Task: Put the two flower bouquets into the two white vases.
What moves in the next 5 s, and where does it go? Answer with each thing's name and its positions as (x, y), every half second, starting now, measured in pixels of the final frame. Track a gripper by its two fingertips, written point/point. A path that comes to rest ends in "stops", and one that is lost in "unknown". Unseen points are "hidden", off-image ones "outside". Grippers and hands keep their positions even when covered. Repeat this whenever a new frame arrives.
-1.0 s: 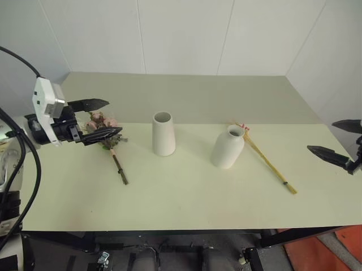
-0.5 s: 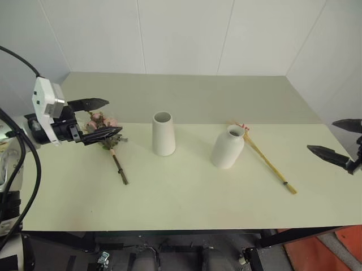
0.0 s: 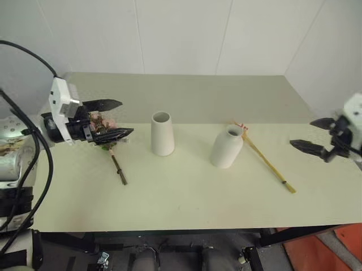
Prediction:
pink rose bouquet: (107, 141) (107, 141) (107, 141) (107, 141) (107, 141) (107, 141) (107, 141) (107, 141) (107, 141) (107, 141) (115, 138)
wheat bouquet with pink flowers: (260, 154) (260, 154) (260, 154) (271, 107) (284, 49) (281, 37) (266, 52) (243, 92) (248, 90) (252, 91) (251, 90)
left gripper: (123, 103)/(134, 129) (141, 112)/(149, 138) (153, 121)/(160, 148) (152, 122)/(158, 148) (150, 122)/(156, 147) (149, 122)/(155, 147) (148, 124)/(154, 149) (147, 125)/(154, 149) (123, 146)/(128, 147) (119, 143)/(123, 148) (121, 146)/(125, 148)
right gripper: (309, 124)/(289, 142) (285, 134)/(269, 149) (267, 148)/(255, 159) (269, 117)/(262, 122) (278, 74)/(273, 76) (272, 62)/(267, 63) (256, 83)/(250, 84) (245, 105)/(232, 110) (256, 143)/(240, 164) (255, 131)/(242, 154) (255, 136)/(242, 160)

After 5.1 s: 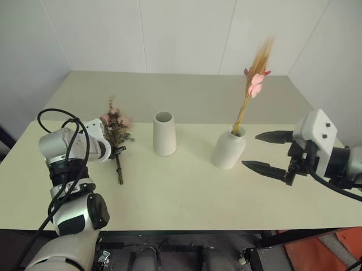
pink rose bouquet: (117, 137) (94, 48) (133, 31) (156, 42) (167, 61) (181, 79) (187, 81) (186, 81) stops
left gripper: (122, 147)/(126, 148) (111, 72)/(115, 73) (146, 52)/(151, 52) (161, 71)/(167, 71) (159, 92)/(168, 97) (129, 109)/(144, 122) (95, 116)/(109, 135) (100, 120)/(111, 141) (106, 113)/(114, 137) (100, 125)/(108, 148) (99, 123)/(107, 146)
right gripper: (255, 137)/(242, 161) (269, 145)/(254, 168) (275, 152)/(257, 174) (278, 154)/(259, 175) (278, 154)/(259, 176) (289, 158)/(269, 179) (328, 162)/(308, 183) (342, 158)/(320, 179) (344, 160)/(322, 180) (333, 160)/(312, 179) (324, 155)/(303, 175)

